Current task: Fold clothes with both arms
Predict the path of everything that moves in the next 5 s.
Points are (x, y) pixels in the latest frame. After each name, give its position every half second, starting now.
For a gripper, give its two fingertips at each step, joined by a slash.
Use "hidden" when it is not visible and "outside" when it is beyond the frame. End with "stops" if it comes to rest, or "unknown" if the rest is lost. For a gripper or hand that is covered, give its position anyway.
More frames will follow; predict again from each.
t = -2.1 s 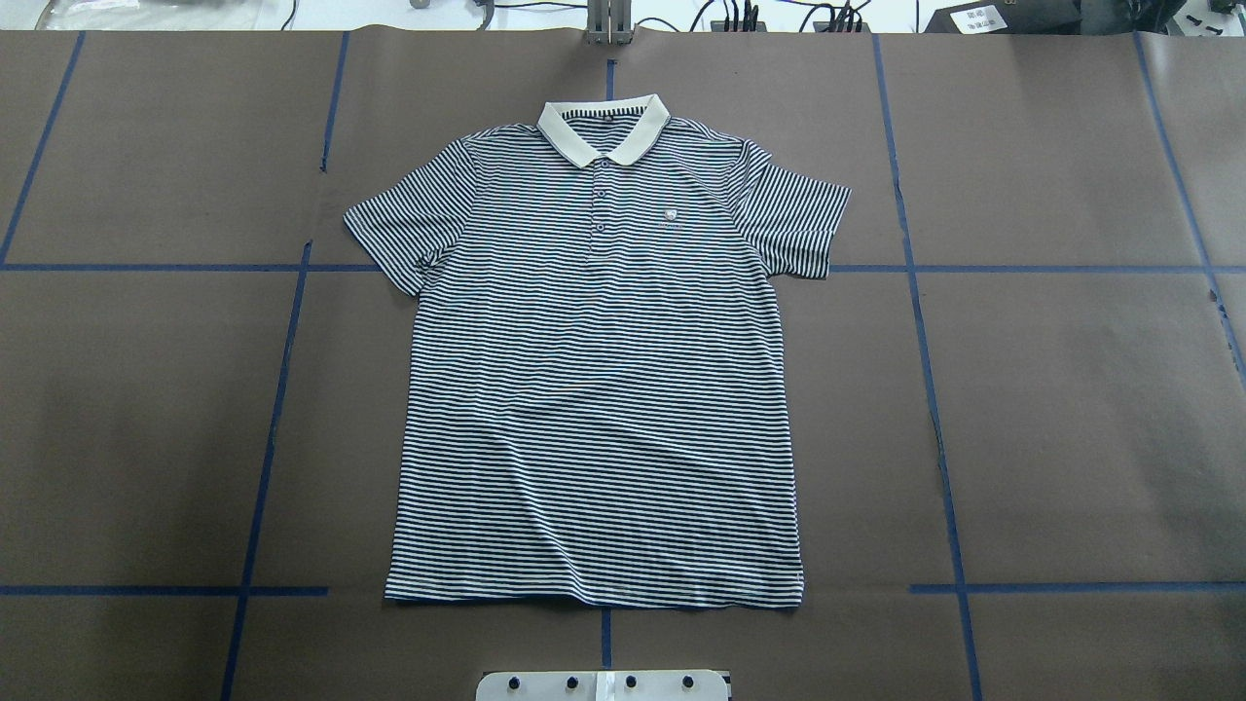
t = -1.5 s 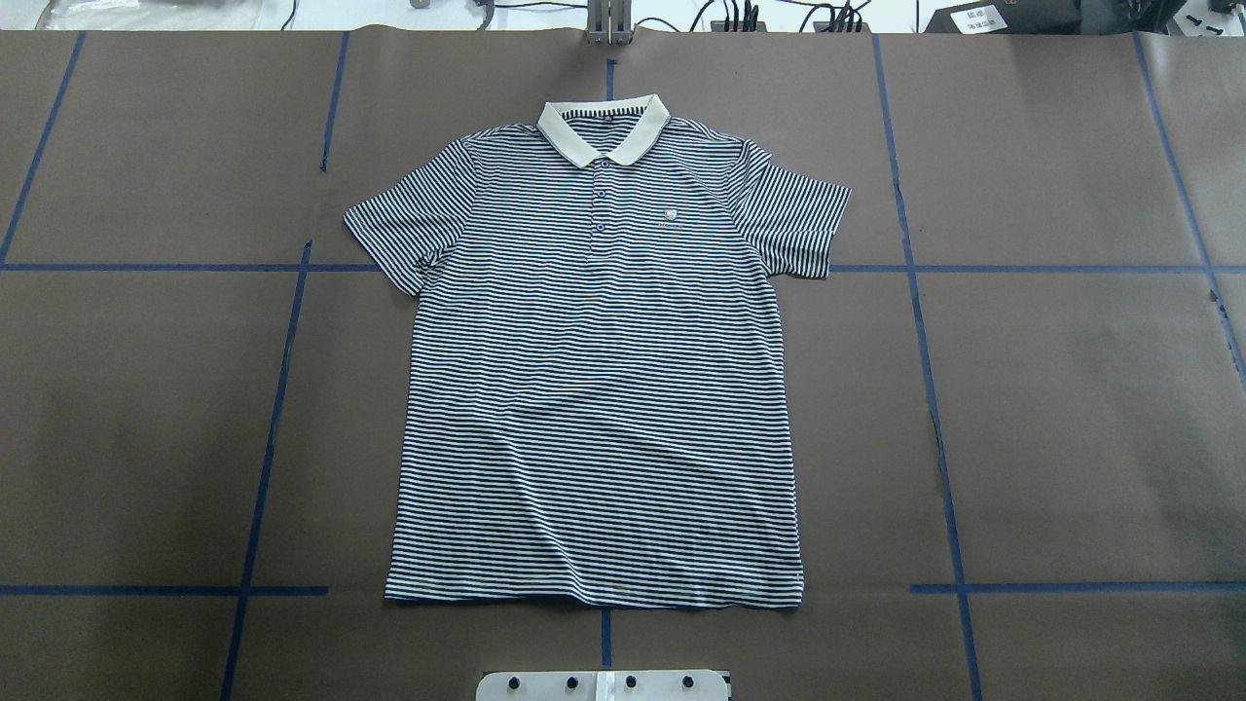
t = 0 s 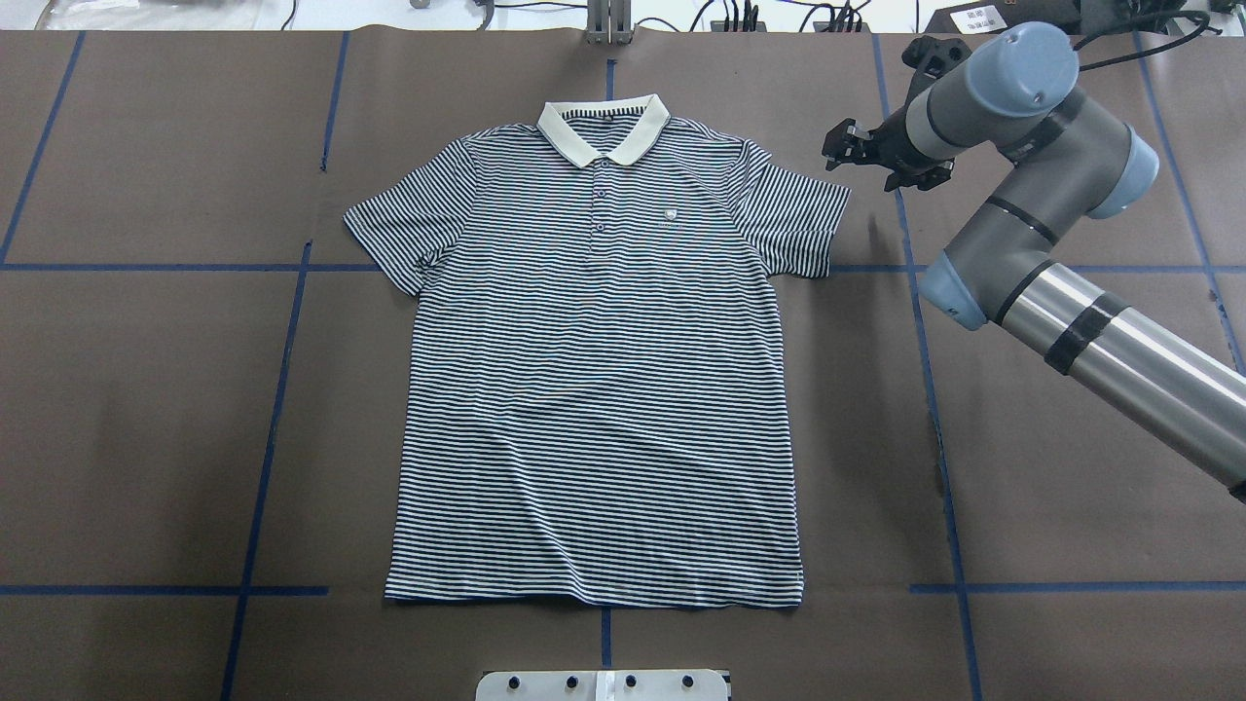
robot's left gripper: outside outside outside outside outside outside outside (94, 183)/(160, 185) (287, 197)/(350, 195) (337, 211)/(375, 209) (350, 218)/(364, 217)
robot's right gripper: (829, 165)/(884, 184) (825, 180)/(862, 192) (834, 182)/(834, 182) (748, 181)/(749, 181) (686, 189)/(686, 189) (672, 182)/(673, 182) (635, 160)/(671, 172) (678, 164)/(741, 188) (766, 180)/(829, 208) (771, 187)/(834, 214) (768, 190)/(831, 217)

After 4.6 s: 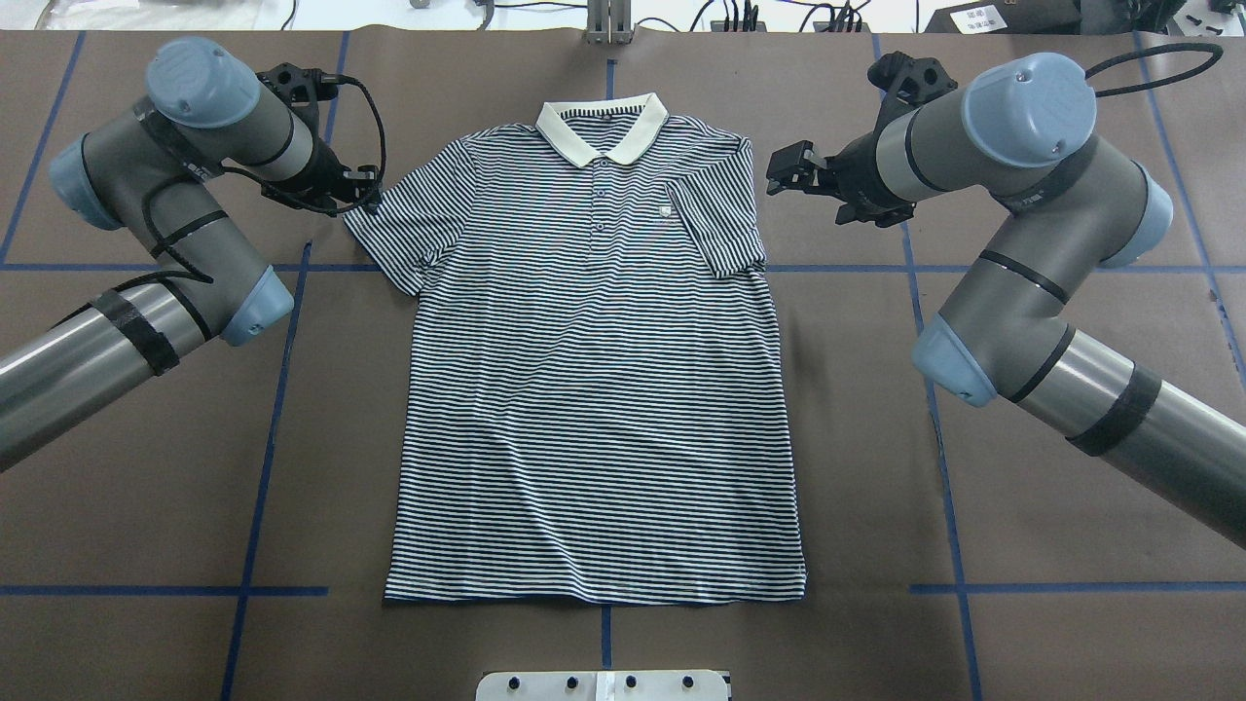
robot's left gripper: (337, 212)/(375, 210) (351, 218)/(363, 218) (374, 205)/(375, 205) (455, 179)/(455, 179) (518, 186)/(519, 186) (517, 193)/(543, 187) (465, 236)/(513, 225) (446, 252)/(495, 242) stops
robot's right gripper: (771, 188)/(834, 215) (768, 190)/(831, 217) (766, 188)/(829, 215) (765, 186)/(828, 213) (764, 186)/(827, 213) (756, 201)/(819, 228) (718, 349)/(794, 381) (728, 527)/(793, 573) (753, 570)/(806, 608) (772, 572)/(817, 605) (777, 573)/(811, 597)

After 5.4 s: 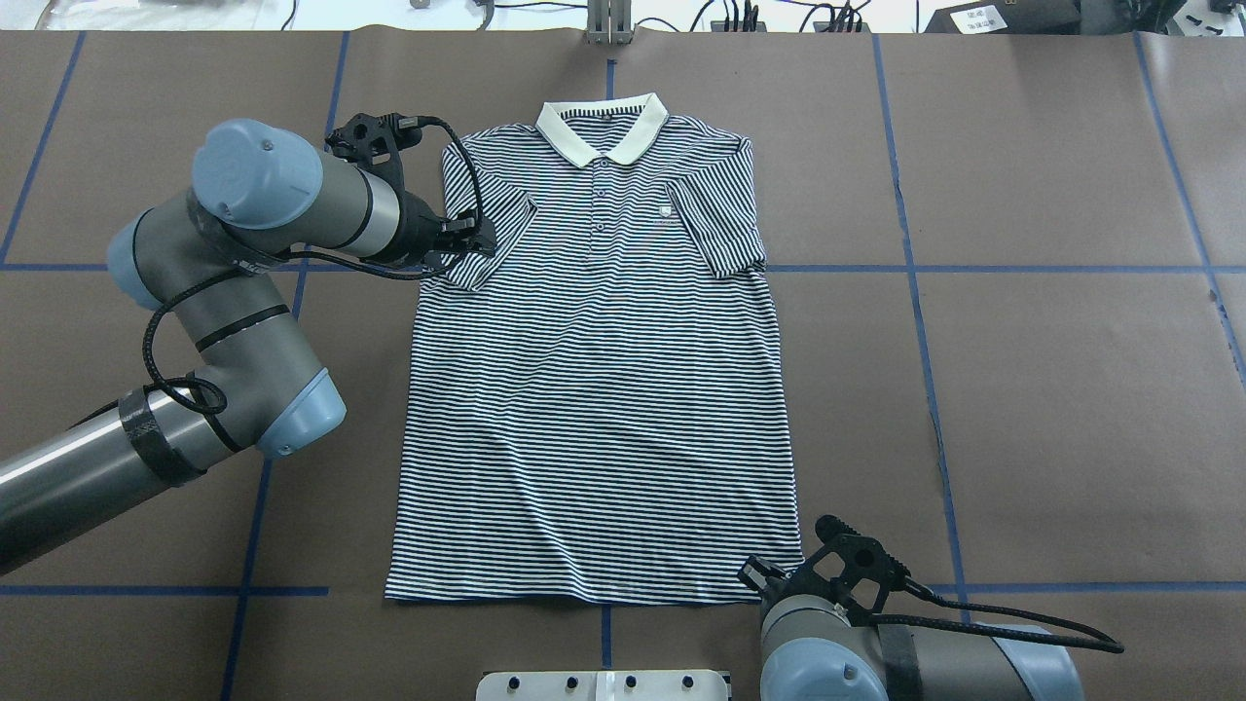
striped polo shirt: (598, 364) (598, 364) (598, 364) (598, 364) (598, 364) (598, 364) (603, 381) (607, 385) (607, 339) (607, 295) (605, 274)
robot's left gripper: (443, 260)/(491, 249) (433, 300)/(485, 284) (385, 481)/(440, 461) (370, 571)/(421, 552) (370, 593)/(419, 576) (394, 589)/(402, 586) (403, 598)/(404, 598) (396, 607)/(396, 606) (419, 443)/(420, 443) (423, 278)/(424, 278) (429, 199)/(430, 198)
robot's right gripper: (790, 581)/(792, 582) (788, 576)/(788, 576) (791, 575)/(791, 575) (796, 575)/(797, 576) (797, 576)/(797, 576) (797, 576)/(797, 576) (800, 595)/(801, 595) (829, 574)/(830, 575) (810, 446)/(810, 446) (808, 286)/(809, 287) (783, 202)/(783, 203)

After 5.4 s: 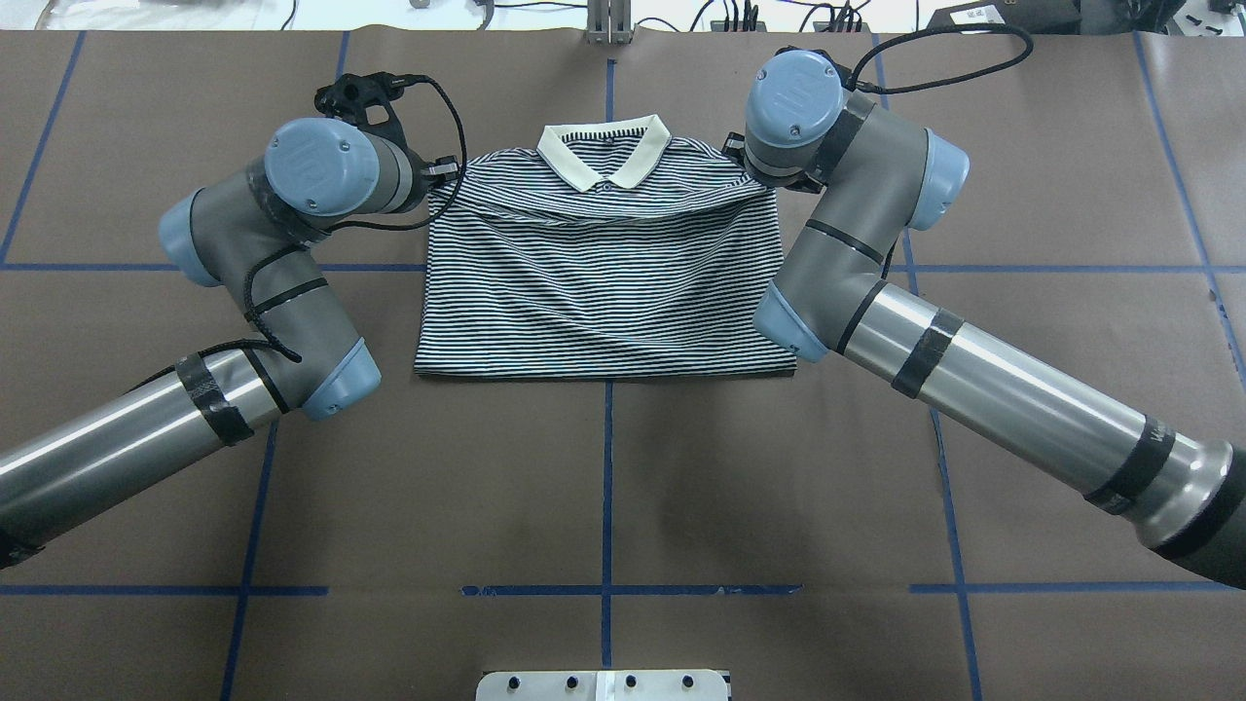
robot's left gripper: (427, 186)/(428, 185) (423, 180)/(424, 180) (416, 166)/(417, 166) (417, 161)/(418, 161) (405, 165)/(406, 165) (409, 169)/(410, 169) (415, 169)/(416, 169) (420, 168)/(421, 168) (421, 169)/(425, 168) (405, 173)/(416, 170) (394, 177)/(408, 174)
robot's right gripper: (768, 178)/(769, 178) (758, 162)/(759, 162) (760, 160)/(760, 161) (768, 169)/(769, 169) (782, 181)/(782, 182) (772, 172)/(773, 172) (767, 166)/(768, 166) (767, 167)/(768, 167) (760, 163)/(769, 166) (742, 152)/(779, 166) (775, 264)/(816, 285)

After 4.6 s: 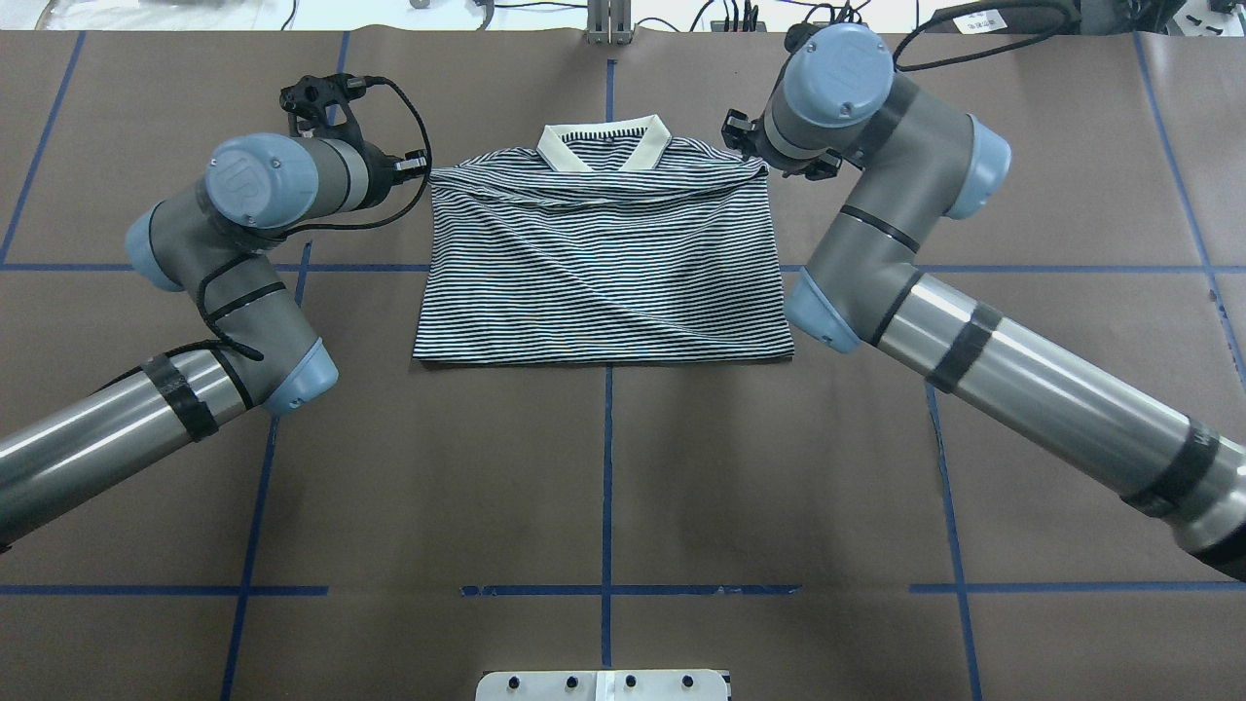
striped polo shirt: (602, 251) (602, 251) (602, 251) (602, 251) (602, 251) (656, 333) (686, 397) (705, 452) (718, 491) stops
robot's left gripper: (402, 174)/(414, 171) (394, 177)/(408, 174) (394, 177)/(408, 174) (395, 178)/(408, 175) (395, 178)/(409, 175) (409, 176)/(422, 173) (449, 206)/(462, 201) (449, 258)/(464, 251) (469, 398)/(496, 386) (479, 477)/(510, 464) (472, 482)/(505, 468)
robot's right gripper: (747, 160)/(785, 174) (774, 275)/(814, 297) (765, 322)/(805, 347) (764, 337)/(797, 357) (777, 345)/(778, 345) (803, 465)/(804, 465) (827, 697)/(829, 698) (825, 699)/outside (818, 491)/(890, 536) (837, 420)/(903, 469) (839, 417)/(904, 466)

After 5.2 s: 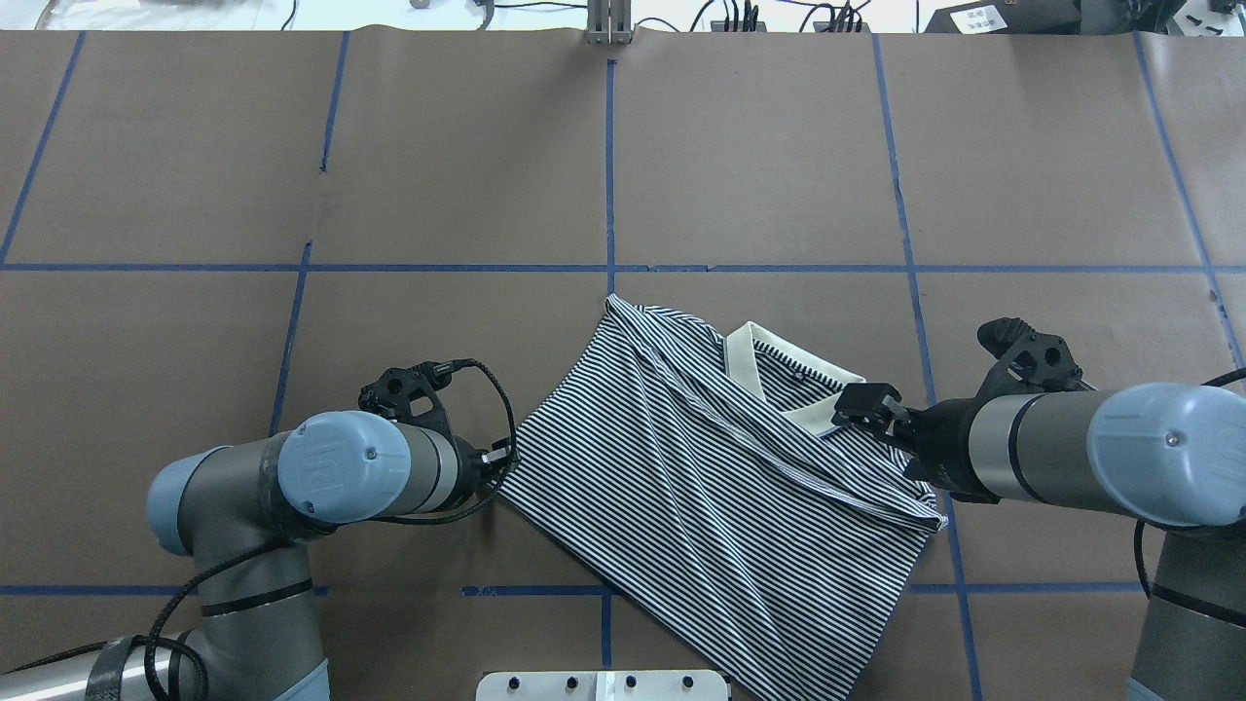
striped polo shirt: (718, 491) (718, 489) (659, 440) (590, 356) (576, 342) stops
robot's left gripper: (473, 480)/(503, 468) (486, 455)/(487, 454) (446, 322)/(447, 321) (477, 169)/(478, 169) (449, 162)/(465, 158) (402, 209)/(424, 202) stops
robot's right gripper: (837, 416)/(903, 465) (831, 415)/(896, 463) (829, 411)/(894, 459) (829, 405)/(893, 454) (775, 383)/(838, 431) (660, 431)/(733, 463) (616, 473)/(693, 479) (626, 483)/(700, 477) (662, 477)/(735, 466) (725, 472)/(798, 456) (662, 418)/(736, 405)

